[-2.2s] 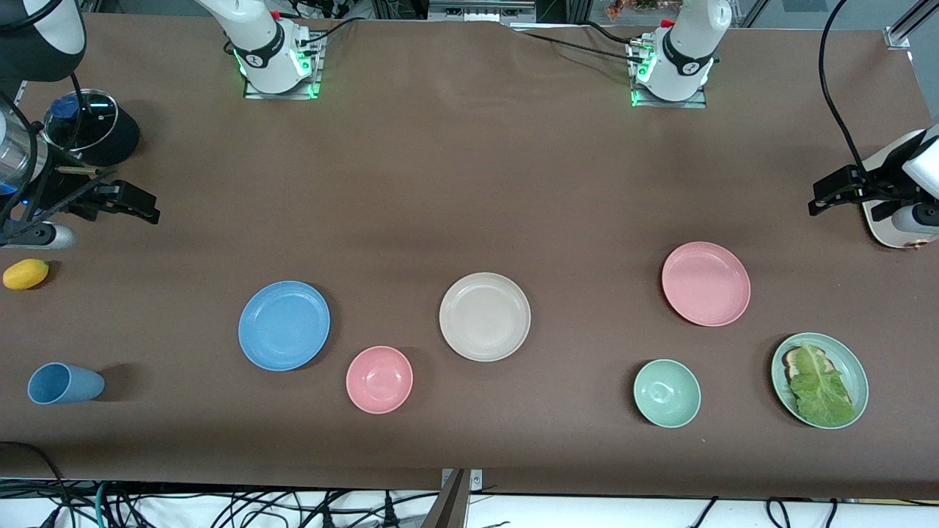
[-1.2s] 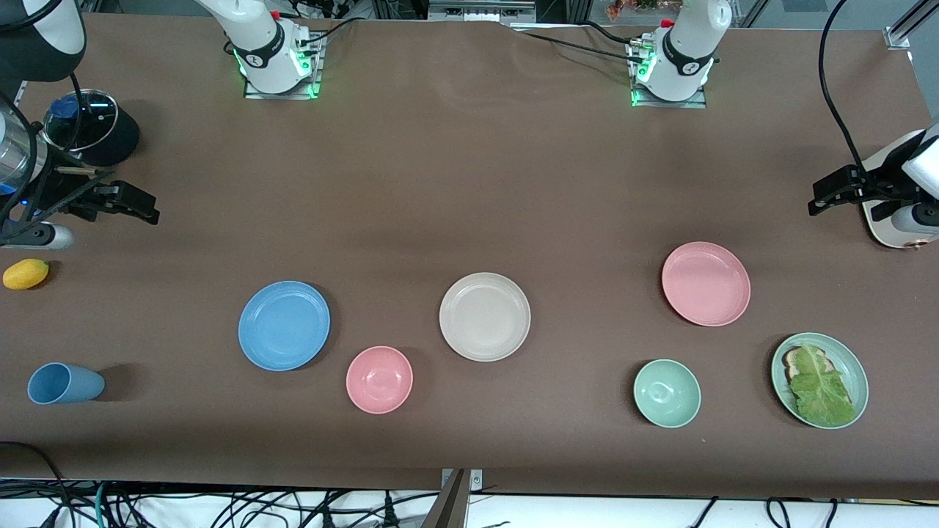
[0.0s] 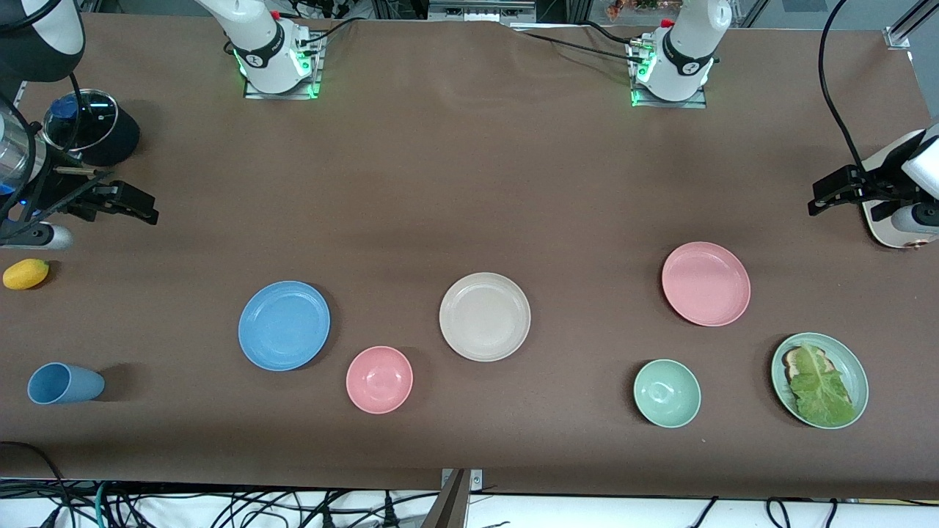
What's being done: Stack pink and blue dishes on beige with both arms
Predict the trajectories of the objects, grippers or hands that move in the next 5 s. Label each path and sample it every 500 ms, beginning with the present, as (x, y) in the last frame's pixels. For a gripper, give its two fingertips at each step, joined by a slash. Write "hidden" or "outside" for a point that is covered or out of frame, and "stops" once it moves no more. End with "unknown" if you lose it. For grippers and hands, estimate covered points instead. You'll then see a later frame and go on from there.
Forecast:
robot's left gripper: (812, 209)/(870, 214) (812, 209)/(870, 214) (811, 209)/(869, 214) (809, 209)/(868, 214) (808, 209)/(866, 215) (808, 209)/(865, 215) (785, 228)/(836, 232) (753, 271)/(794, 272) (728, 280)/(764, 282) (734, 278)/(750, 279) (738, 277)/(741, 277)
robot's right gripper: (97, 216)/(153, 219) (97, 216)/(153, 219) (96, 216)/(153, 219) (97, 216)/(153, 219) (97, 216)/(153, 219) (97, 216)/(153, 219) (97, 216)/(153, 219) (95, 220)/(152, 223) (94, 227)/(151, 230) (97, 231)/(154, 234) (132, 262)/(183, 264)

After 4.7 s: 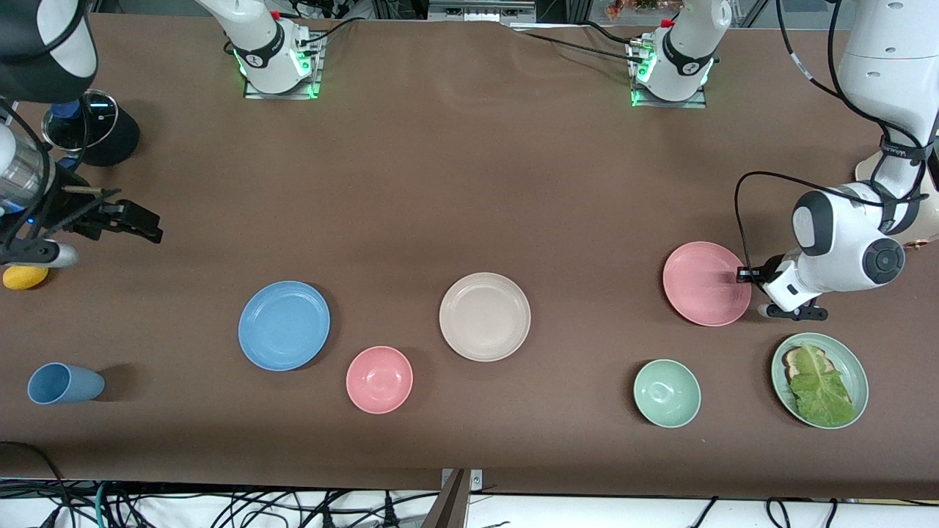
pink plate: (707, 283) (679, 284) (587, 286) (505, 311) (486, 315) stops
blue plate: (283, 326) (283, 326) (283, 326) (283, 326) (283, 326) (283, 324) (283, 323) (328, 313) (376, 303) (451, 298) (479, 301)
robot's left gripper: (738, 278)/(746, 279) (723, 277)/(726, 277) (630, 273)/(632, 272) (537, 293)/(539, 293) (534, 314)/(553, 308) (593, 313)/(630, 299) (658, 310)/(697, 298) (747, 289)/(792, 288) (786, 224)/(842, 223) (794, 205)/(851, 204) (792, 206)/(850, 205)
robot's right gripper: (102, 235)/(158, 238) (152, 279)/(201, 277) (203, 326)/(244, 323) (224, 336)/(256, 334) (229, 326)/(256, 324) (231, 322)/(252, 320) (239, 324)/(242, 323) (227, 327)/(230, 327) (294, 307)/(296, 307) (408, 288)/(410, 288) (434, 289)/(436, 289)

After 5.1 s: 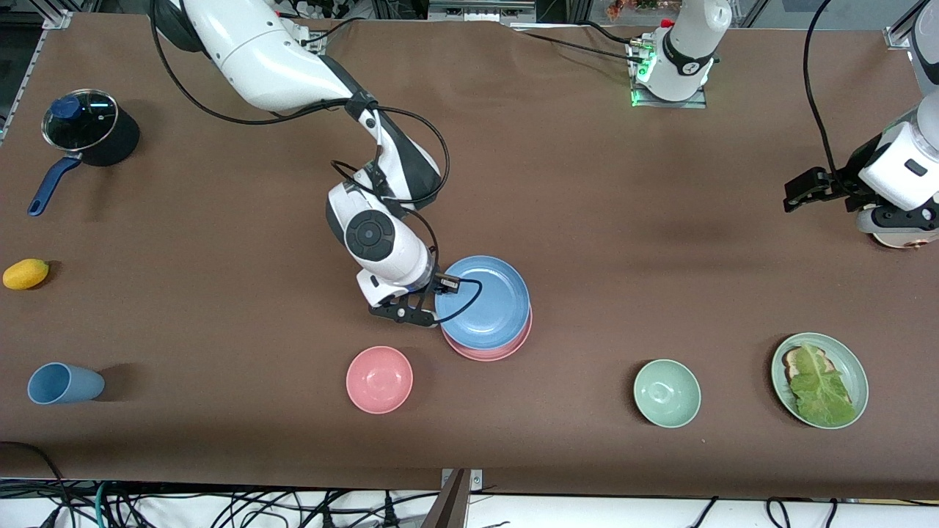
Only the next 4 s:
robot's right gripper: (437, 289)/(439, 289) (443, 291)/(445, 291) (443, 295)/(445, 296) (443, 298)/(448, 299) (420, 298)/(447, 303) (337, 306)/(380, 315) (242, 290)/(290, 296) (154, 244)/(208, 245) (144, 232)/(198, 231)

